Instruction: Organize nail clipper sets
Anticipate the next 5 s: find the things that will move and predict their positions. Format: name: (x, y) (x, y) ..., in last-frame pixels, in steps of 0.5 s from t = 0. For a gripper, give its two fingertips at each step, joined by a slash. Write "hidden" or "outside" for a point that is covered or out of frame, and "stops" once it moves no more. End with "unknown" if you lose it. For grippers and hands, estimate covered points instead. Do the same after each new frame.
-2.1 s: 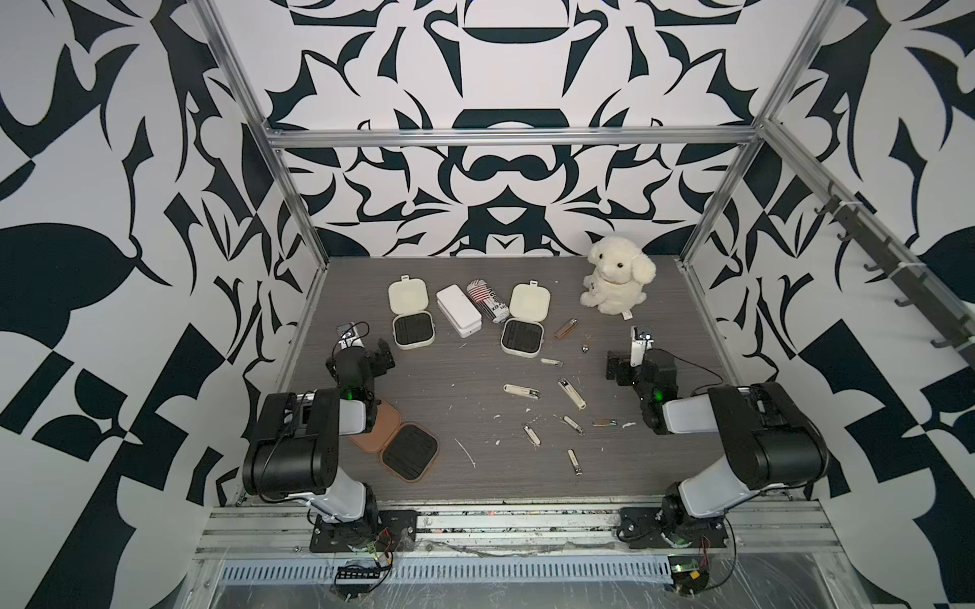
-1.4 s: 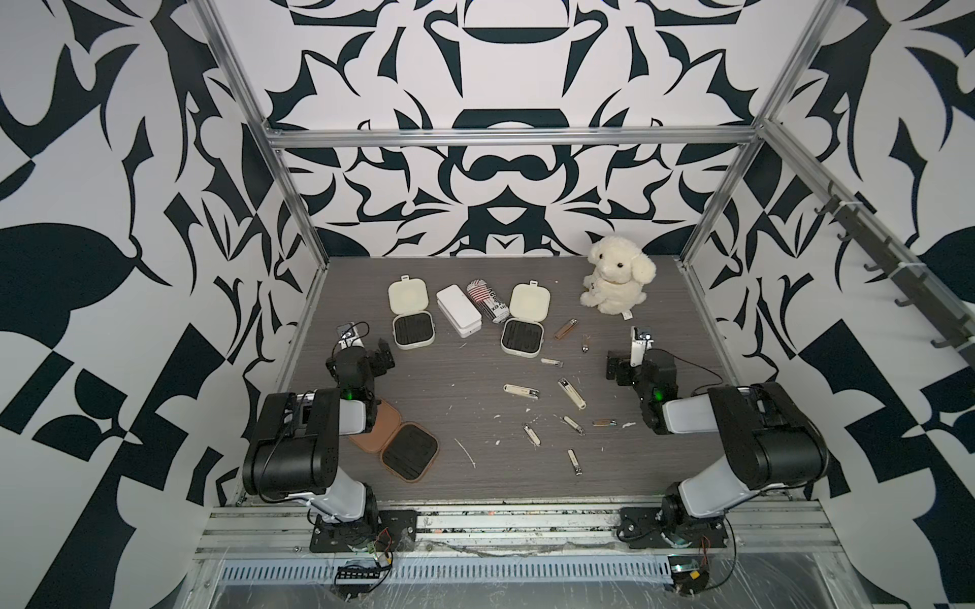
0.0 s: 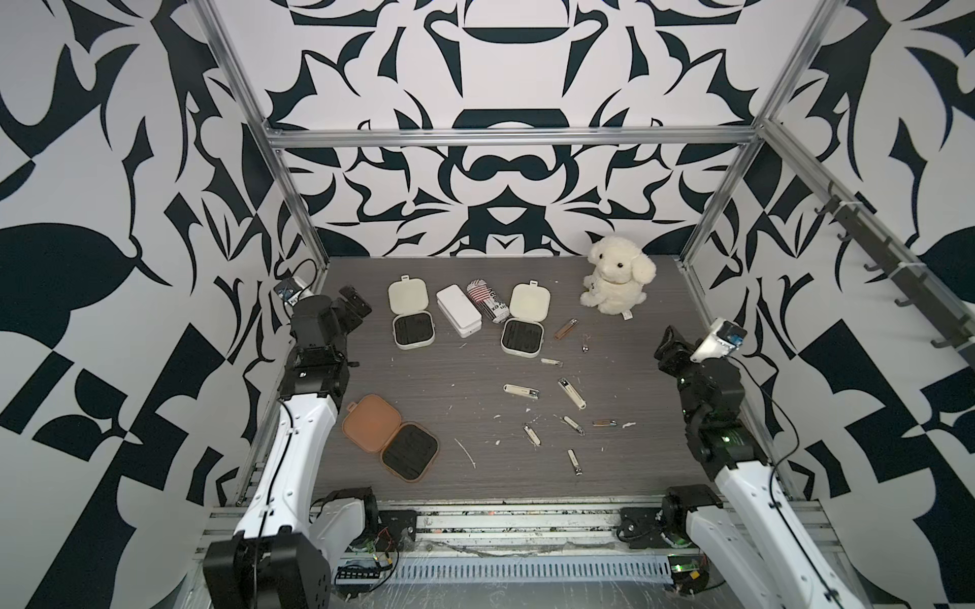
cream nail kit case: (526, 320) (526, 320) (526, 320) (526, 320) (525, 319) (524, 317) (524, 309) (504, 312) (462, 382) (463, 396) (463, 396)
robot's left gripper: (319, 314)/(353, 287) (402, 367)/(422, 349) (433, 386)/(451, 370) (430, 399)/(448, 382) (430, 399)/(448, 382) (430, 399)/(448, 382) (429, 397)/(448, 380) (405, 381)/(422, 360) (398, 394)/(415, 371) (416, 404)/(434, 384) (430, 407)/(448, 388)
robot's right gripper: (668, 328)/(697, 339) (615, 370)/(630, 373) (549, 341)/(563, 342) (533, 334)/(546, 334) (533, 338)/(544, 338) (533, 335)/(537, 335) (537, 323)/(541, 324) (521, 329)/(524, 328) (485, 397)/(488, 395) (486, 392)/(499, 382) (570, 391)/(593, 387)

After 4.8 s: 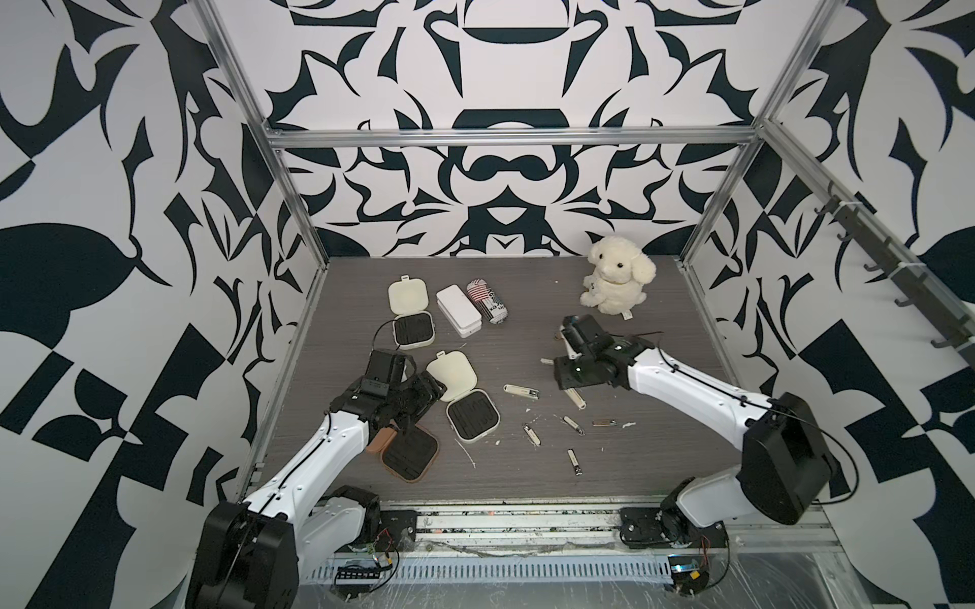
large cream nail clipper: (573, 394) (572, 395) (572, 396) (571, 396) (521, 388) (486, 405) (485, 404) (478, 409) (474, 413) stops
robot's left gripper: (427, 407)/(445, 388) (433, 405)/(451, 386) (434, 405)/(451, 385) (433, 407)/(451, 388) (429, 398)/(449, 380) (421, 394)/(441, 379) (427, 368)/(447, 352) (438, 370)/(455, 355) (437, 381)/(454, 365) stops
robot's right gripper: (552, 376)/(573, 371) (566, 399)/(589, 394) (561, 391)/(574, 388) (563, 389)/(569, 388) (510, 378)/(516, 375) (477, 398)/(483, 394) (475, 395)/(481, 391) (467, 398)/(473, 395) (462, 407)/(468, 403) stops

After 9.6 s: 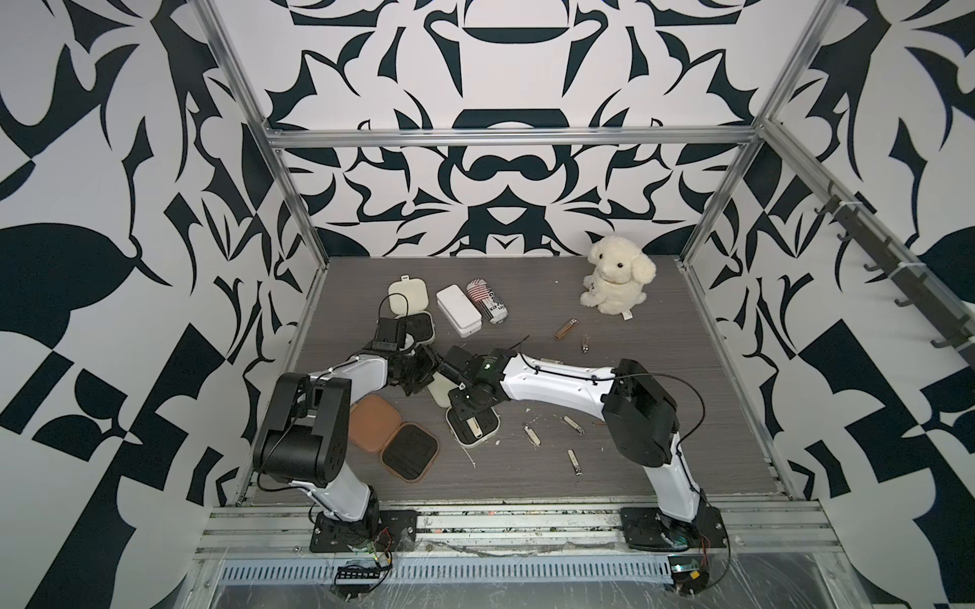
slanted cream nail clipper: (532, 435) (532, 435) (532, 435) (532, 435) (532, 435) (532, 435) (532, 435) (532, 434) (496, 407) (481, 411) (476, 412)
robot's right gripper: (461, 407)/(462, 406) (459, 407)/(460, 407) (460, 410)/(460, 410) (463, 402)/(470, 399) (511, 410)/(527, 403) (526, 432)/(544, 425) (521, 429)/(532, 423) (522, 425)/(526, 424) (480, 395)/(483, 394) (470, 403)/(473, 401) (465, 403)/(468, 401)

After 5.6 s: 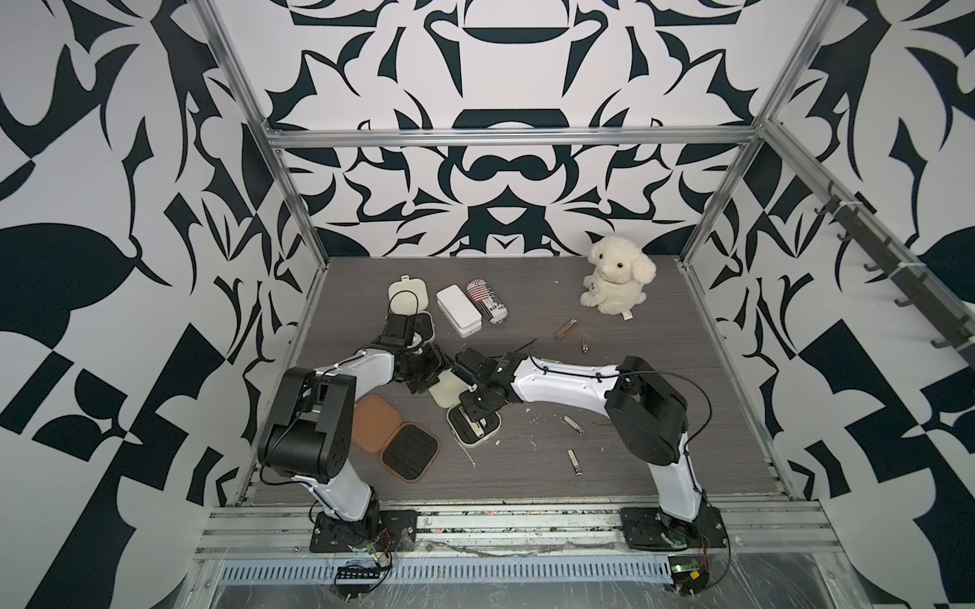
robot's right gripper: (469, 408)/(472, 406) (469, 413)/(472, 411) (472, 417)/(475, 415) (471, 417)/(476, 414) (470, 415)/(478, 410) (467, 408)/(473, 404) (473, 411)/(473, 411) (473, 413)/(473, 413) (520, 418)/(535, 412) (557, 440)/(579, 436) (558, 461)/(583, 458)

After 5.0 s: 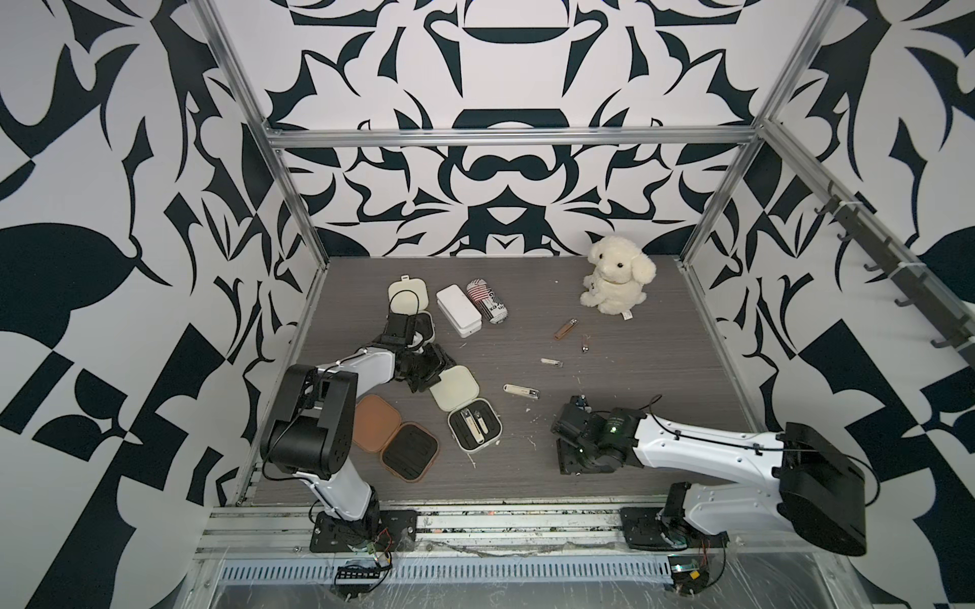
robot's right gripper: (558, 462)/(583, 459) (545, 468)/(571, 464) (510, 457)/(535, 454) (516, 467)/(541, 462) (496, 464)/(520, 459) (498, 447)/(520, 441) (503, 432)/(525, 426) (502, 438)/(524, 432) (501, 463)/(522, 456) (493, 445)/(509, 436) (498, 456)/(511, 447)

